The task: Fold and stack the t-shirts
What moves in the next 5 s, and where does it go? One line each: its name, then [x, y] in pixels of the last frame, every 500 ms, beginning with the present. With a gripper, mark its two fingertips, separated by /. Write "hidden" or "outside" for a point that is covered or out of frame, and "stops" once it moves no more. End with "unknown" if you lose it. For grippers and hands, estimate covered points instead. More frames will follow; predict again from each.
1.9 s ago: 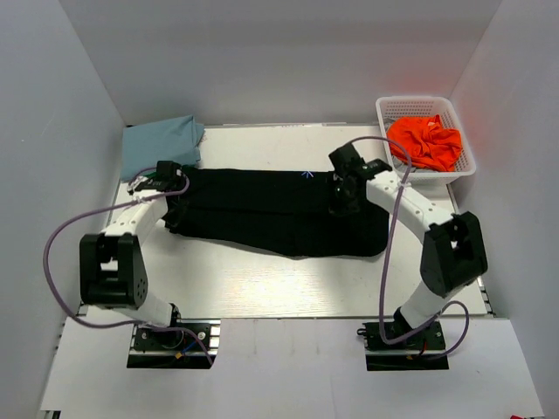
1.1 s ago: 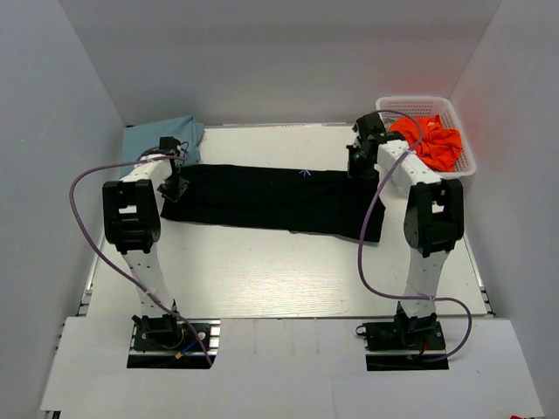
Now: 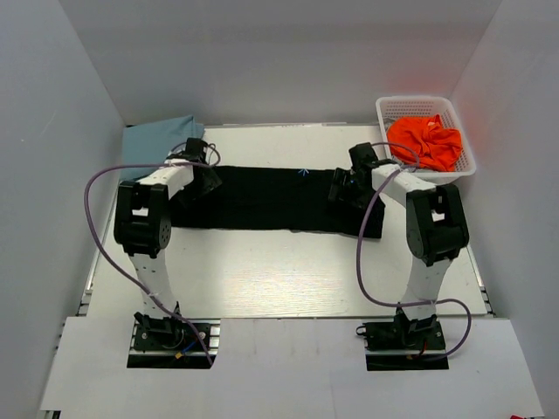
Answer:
black t-shirt: [278, 200] [280, 219] [281, 227] [283, 225] [296, 213] [307, 203] [307, 203] [308, 203] [308, 197] [311, 177] [310, 169]
robot's left gripper: [193, 208]/[215, 194] [263, 291]/[291, 290] [254, 259]/[283, 259] [222, 254]/[253, 251] [231, 253]/[260, 251] [246, 262]/[273, 261] [267, 269]/[280, 269] [277, 282]/[284, 282] [274, 278]/[274, 278] [286, 203]/[286, 203] [282, 175]/[282, 175]
robot's right gripper: [329, 205]/[352, 212] [304, 157]/[323, 156] [290, 146]/[311, 141] [285, 225]/[308, 223] [305, 178]/[327, 181] [310, 212]/[332, 213] [321, 271]/[340, 278] [328, 280]/[328, 280] [327, 258]/[327, 258] [332, 212]/[332, 212] [338, 189]/[338, 189]

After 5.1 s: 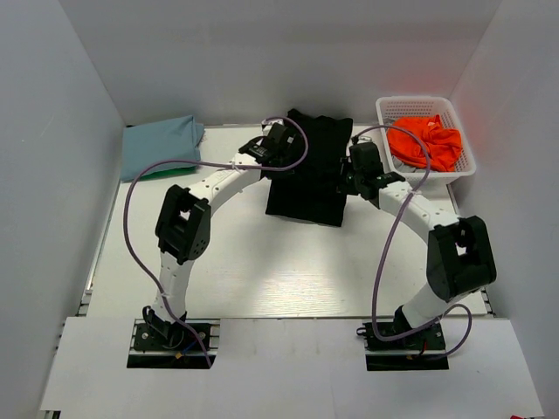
black t-shirt: [310, 168] [310, 168] [310, 168] [310, 168] [310, 168] [310, 168] [310, 168] [310, 168] [302, 192] [296, 220] [296, 220]
robot's left gripper: [283, 173]/[283, 173] [272, 166]/[295, 164] [246, 179]/[271, 175] [254, 206]/[278, 202] [253, 207]/[277, 204] [257, 205]/[275, 203] [270, 208]/[273, 208] [272, 208]/[272, 208] [266, 233]/[266, 233] [266, 234]/[266, 234] [257, 209]/[257, 209]
robot's right gripper: [339, 185]/[339, 185] [332, 173]/[336, 173] [320, 173]/[340, 175] [302, 188]/[319, 188] [289, 157]/[306, 162] [311, 171]/[329, 178] [329, 220]/[347, 227] [336, 217]/[337, 217] [342, 232]/[342, 232] [351, 227]/[351, 227] [343, 202]/[343, 202]

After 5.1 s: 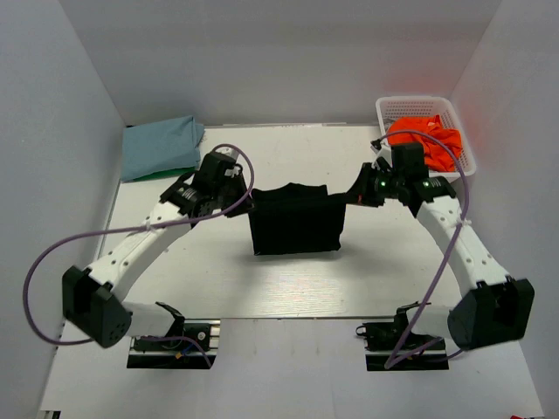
black t-shirt: [296, 219] [292, 206] [288, 201] [287, 200] [287, 200] [287, 200] [287, 200] [286, 198] [284, 197] [281, 196] [277, 194]
robot's left gripper: [256, 207]/[256, 207] [252, 179]/[252, 179] [236, 180]/[248, 173] [240, 183]/[258, 174] [247, 176]/[263, 170] [250, 168]/[272, 168] [250, 172]/[266, 177] [260, 171]/[260, 171] [256, 161]/[256, 161] [243, 171]/[243, 171] [238, 180]/[238, 180]
robot's right gripper: [342, 199]/[342, 199] [334, 173]/[334, 173] [315, 160]/[327, 163] [317, 165]/[335, 167] [313, 172]/[329, 173] [310, 173]/[326, 174] [310, 170]/[325, 171] [316, 167]/[316, 167] [317, 165]/[317, 165] [310, 163]/[310, 163] [305, 163]/[305, 163]

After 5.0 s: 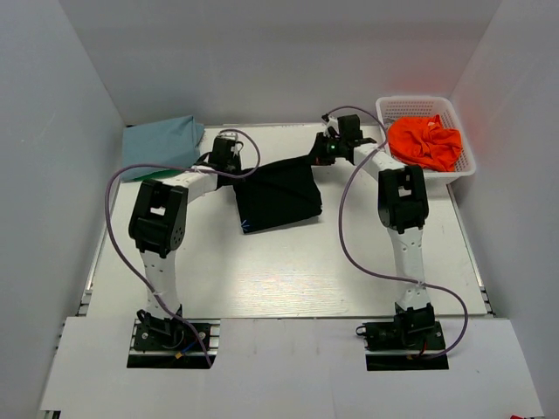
black t-shirt: [277, 194] [274, 190] [275, 190] [276, 188] [274, 188] [274, 188] [269, 180] [239, 158] [209, 135] [186, 123] [172, 124]
robot's left gripper: [238, 179]/[238, 179] [214, 169]/[239, 165] [239, 170]/[262, 165] [240, 182]/[262, 177] [236, 181]/[258, 175] [231, 200]/[254, 193] [250, 186]/[250, 186] [217, 144]/[217, 144] [187, 112]/[187, 112] [170, 104]/[170, 104] [138, 100]/[138, 100]
robot's right gripper: [305, 163]/[305, 163] [299, 149]/[315, 151] [269, 181]/[280, 178] [280, 183]/[290, 188] [287, 167]/[298, 168] [298, 180]/[312, 179] [302, 185]/[317, 184] [310, 187]/[327, 185] [312, 190]/[330, 190] [309, 187]/[326, 187] [306, 184]/[322, 186]

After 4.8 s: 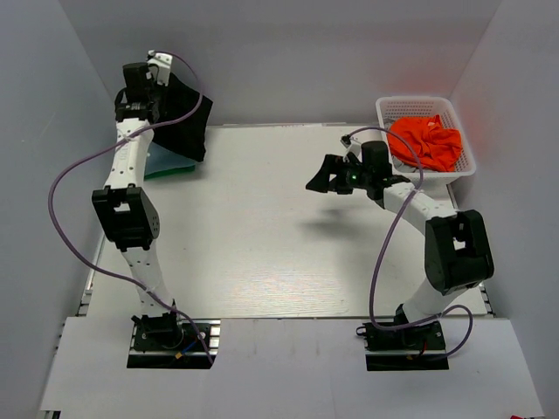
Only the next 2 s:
black t-shirt: [176, 120] [167, 130] [161, 136] stops
robot's left gripper: [153, 100]/[154, 100] [132, 115]/[137, 116] [115, 119]/[143, 122] [163, 132]/[187, 132] [178, 142]/[201, 140]

